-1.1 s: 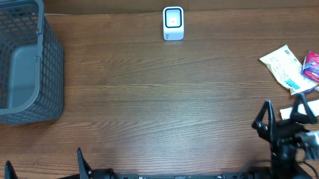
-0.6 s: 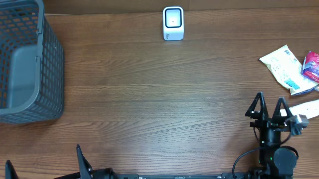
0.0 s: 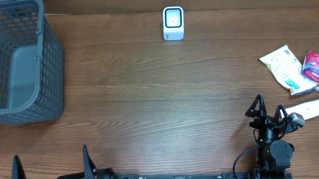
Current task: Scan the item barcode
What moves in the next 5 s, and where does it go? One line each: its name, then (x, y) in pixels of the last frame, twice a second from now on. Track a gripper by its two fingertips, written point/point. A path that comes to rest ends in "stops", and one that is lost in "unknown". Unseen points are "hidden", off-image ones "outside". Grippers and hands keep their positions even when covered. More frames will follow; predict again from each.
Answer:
robot's left gripper: (19, 151)/(79, 142) (42, 134)/(92, 133) (81, 101)/(115, 107) (98, 100)/(125, 106) (99, 102)/(126, 108) stops
robot's right gripper: (259, 96)/(280, 105) (259, 96)/(280, 106) (259, 96)/(280, 106) (259, 96)/(280, 106) (259, 96)/(280, 106) (259, 96)/(280, 106) (257, 96)/(278, 104) (246, 98)/(272, 102) stops

